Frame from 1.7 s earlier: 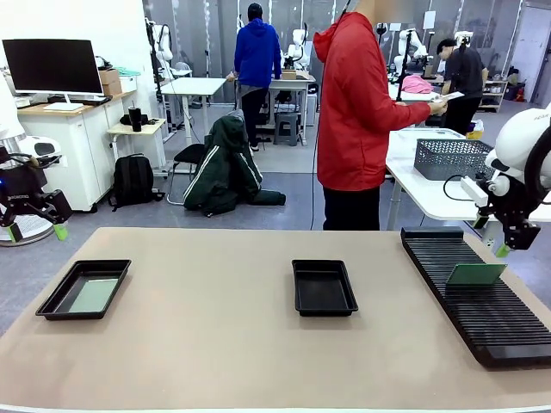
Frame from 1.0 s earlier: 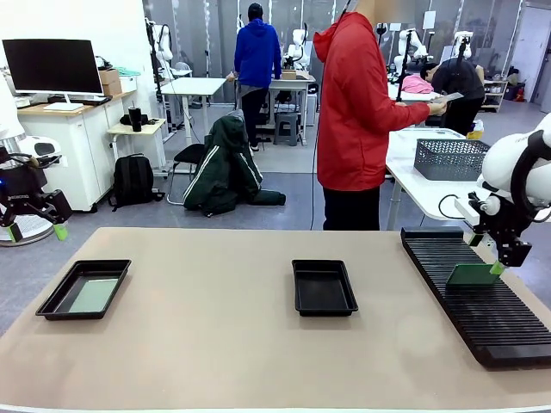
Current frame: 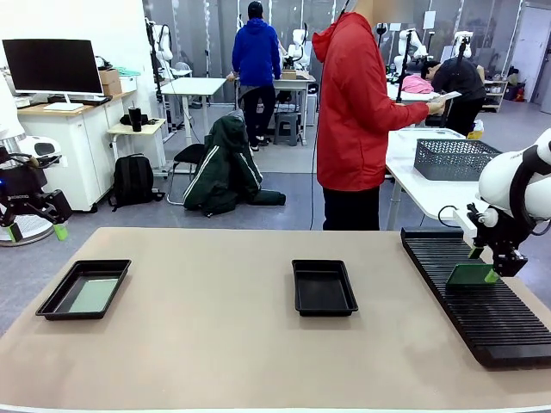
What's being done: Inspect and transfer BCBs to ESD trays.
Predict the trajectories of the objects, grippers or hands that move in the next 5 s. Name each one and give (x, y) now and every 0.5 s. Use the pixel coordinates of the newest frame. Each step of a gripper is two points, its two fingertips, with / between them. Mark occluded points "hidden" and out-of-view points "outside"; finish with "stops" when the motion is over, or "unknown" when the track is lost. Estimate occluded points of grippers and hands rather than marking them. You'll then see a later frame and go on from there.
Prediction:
green circuit board: (475, 274) (475, 274) (475, 274) (475, 274) (475, 274) (476, 272) (487, 248) (521, 192) (525, 169) (526, 170) (511, 176)
robot's right gripper: (478, 267)/(483, 275) (479, 270)/(481, 273) (479, 271)/(480, 271) (479, 270)/(479, 271) (479, 270)/(479, 271) (479, 270)/(479, 271) (490, 246)/(490, 246) (533, 181)/(533, 181) (534, 163)/(535, 163) (535, 163)/(535, 163) (514, 172)/(514, 172)

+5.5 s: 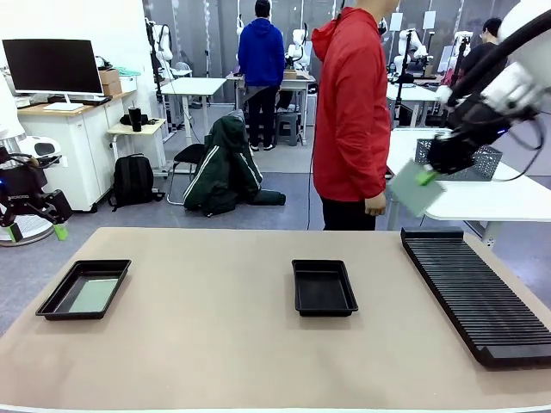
green circuit board: (416, 188) (343, 218) (317, 251) (314, 269) (317, 277) (319, 283) (319, 284) (319, 284) (320, 285) (323, 288) (322, 293)
robot's right gripper: (423, 183)/(422, 183) (341, 216)/(340, 216) (318, 250)/(318, 249) (320, 268)/(319, 268) (323, 275)/(323, 274) (324, 281)/(323, 281) (324, 282)/(324, 282) (324, 282)/(324, 282) (327, 285)/(321, 279) (338, 282)/(319, 270) (365, 272)/(330, 265)

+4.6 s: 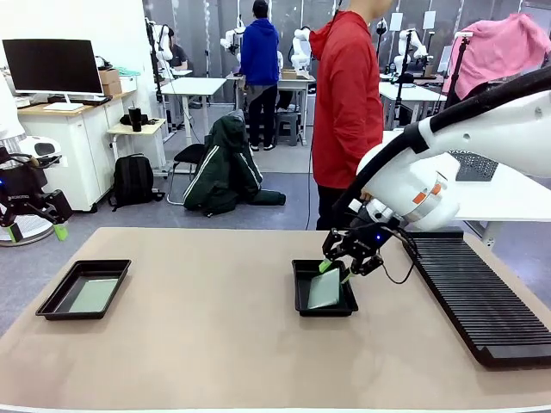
robot's left gripper: (61, 242)/(20, 243) (61, 242)/(20, 243) (61, 242)/(20, 243) (61, 242)/(20, 243) (61, 242)/(20, 243) (61, 242)/(20, 243) (108, 246)/(70, 249) (215, 248)/(178, 251) (289, 249)/(251, 251) (317, 271)/(280, 271) (315, 285)/(285, 284)
robot's right gripper: (342, 282)/(320, 269) (368, 269)/(334, 264) (371, 260)/(333, 257) (371, 261)/(333, 257) (371, 261)/(333, 257) (371, 261)/(333, 257) (382, 262)/(344, 255) (441, 283)/(406, 265) (438, 280)/(403, 263) stops

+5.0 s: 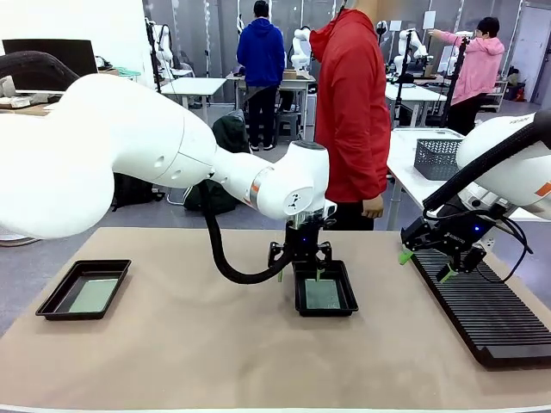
green circuit board: (322, 294) (322, 294) (324, 294) (322, 294) (322, 294) (322, 294) (319, 290) (316, 284) (279, 267) (211, 271) (189, 279)
black plastic tray: (324, 287) (324, 287) (326, 288) (325, 288) (325, 288) (325, 288) (321, 284) (316, 279) (276, 261) (205, 266) (182, 274)
robot's left gripper: (315, 285)/(285, 284) (311, 285)/(289, 284) (301, 284)/(298, 284) (298, 285)/(297, 284) (299, 284)/(298, 284) (299, 284)/(298, 284) (299, 284)/(298, 284) (292, 269)/(291, 270) (254, 254)/(253, 254) (189, 257)/(188, 258) (147, 274)/(146, 274)

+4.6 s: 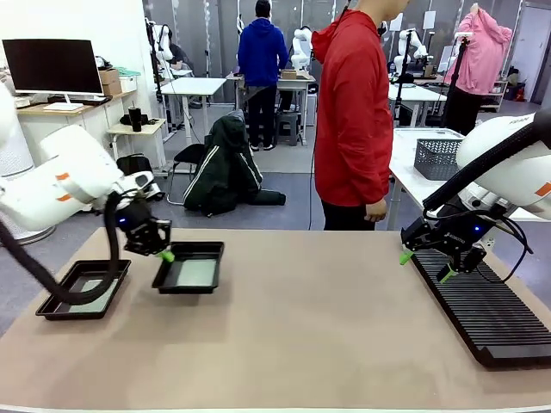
green circuit board: (196, 273) (187, 281) (177, 289) (171, 294) stops
black plastic tray: (189, 268) (180, 276) (170, 284) (164, 289) stops
robot's left gripper: (176, 262)/(175, 262) (147, 275)/(146, 276) (146, 285)/(145, 285) (146, 285)/(145, 286) (146, 285)/(145, 286) (146, 285)/(145, 286) (150, 279)/(143, 282) (155, 263)/(129, 267) (150, 240)/(112, 239) (148, 233)/(109, 230) (148, 233)/(109, 231)

